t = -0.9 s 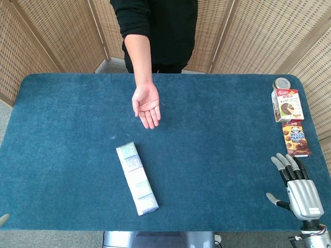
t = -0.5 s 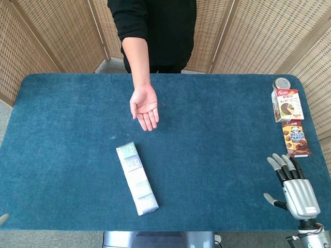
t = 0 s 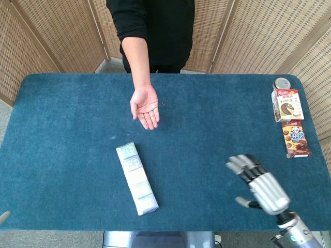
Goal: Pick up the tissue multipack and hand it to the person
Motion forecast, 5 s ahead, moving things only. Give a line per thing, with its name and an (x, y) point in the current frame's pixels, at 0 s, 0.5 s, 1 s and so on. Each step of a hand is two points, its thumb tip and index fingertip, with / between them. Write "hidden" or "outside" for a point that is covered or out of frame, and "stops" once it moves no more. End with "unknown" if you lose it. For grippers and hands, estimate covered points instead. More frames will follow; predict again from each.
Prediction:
pastel tissue multipack: (137, 179) (137, 179) (137, 179) (137, 179) (137, 179) (138, 178) (141, 176) (146, 172) (148, 170) (148, 170) (149, 167)
right robot hand: (236, 198)/(227, 164) (195, 213)/(170, 189) (164, 216)/(134, 196) (145, 214)/(118, 193) (141, 216)/(123, 196) (139, 220)/(126, 198) (144, 213)/(134, 186) (154, 195)/(148, 160) (152, 192)/(149, 156) (154, 191)/(146, 160) (163, 182)/(151, 152)
left robot hand: (9, 212)/(0, 175) (10, 210)/(0, 173) (11, 208)/(0, 170) (10, 207)/(0, 169) (10, 207)/(0, 168) stops
human hand: (134, 119)/(146, 129) (134, 117)/(146, 127) (132, 115)/(144, 125) (132, 115)/(145, 125) (130, 115)/(144, 125) (130, 115)/(144, 125) (129, 116)/(144, 126) (127, 115)/(143, 126) stops

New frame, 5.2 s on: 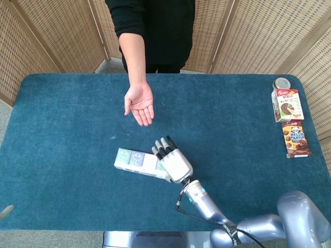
pastel tissue multipack: (150, 165) (153, 162) (153, 162) (154, 163) (158, 162) (174, 153) (178, 134) (176, 110) (161, 113) (160, 115) (158, 115)
right robot hand: (165, 178)/(153, 148) (169, 180)/(156, 149) (162, 176)/(152, 146) (165, 176)/(151, 148) (171, 175)/(157, 151) (190, 165)/(176, 142) (193, 148)/(181, 121) (189, 126)/(180, 97) (176, 129)/(165, 99) (175, 124)/(162, 89) (198, 124)/(187, 87)
human hand: (126, 115)/(141, 125) (126, 115)/(142, 125) (127, 115)/(143, 126) (125, 116)/(141, 127) (126, 117)/(143, 128) (129, 118)/(146, 128) (132, 119)/(148, 130) (133, 121)/(152, 132) (131, 121)/(152, 133) stops

